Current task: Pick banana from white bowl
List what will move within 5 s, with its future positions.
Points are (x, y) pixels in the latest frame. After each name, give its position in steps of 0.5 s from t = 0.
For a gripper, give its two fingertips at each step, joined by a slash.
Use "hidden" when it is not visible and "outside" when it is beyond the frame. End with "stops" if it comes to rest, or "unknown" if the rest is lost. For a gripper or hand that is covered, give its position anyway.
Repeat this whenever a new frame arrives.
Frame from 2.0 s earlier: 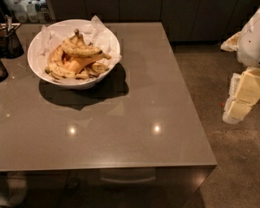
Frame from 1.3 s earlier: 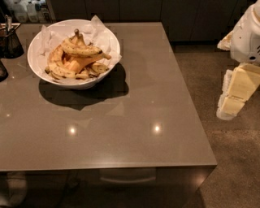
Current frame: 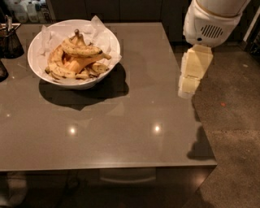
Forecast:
robot gripper with yellow fingers: (185, 96)/(185, 35) (159, 82)/(163, 26) (140, 73)/(147, 19) (126, 66)/(133, 13) (102, 55)/(111, 5) (96, 54)/(105, 10) (89, 60)/(99, 24) (80, 61)/(92, 27) (75, 59)/(87, 23) (73, 58)/(84, 22) (72, 61)/(84, 27)

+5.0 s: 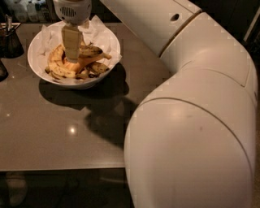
spotted yellow banana: (80, 49) (80, 49) (80, 49) (80, 49) (80, 50) (79, 49) (78, 47) (81, 40) (85, 37) (85, 41) (85, 44)
robot gripper with yellow fingers: (72, 61)/(84, 27) (74, 62)/(85, 33) (76, 61)/(85, 40) (78, 61)/(84, 43) (78, 61)/(84, 45) (79, 59)/(84, 44) (78, 56)/(82, 43) (82, 50)/(87, 36) (89, 49)/(94, 35) (89, 53)/(94, 39) (89, 56)/(94, 42)

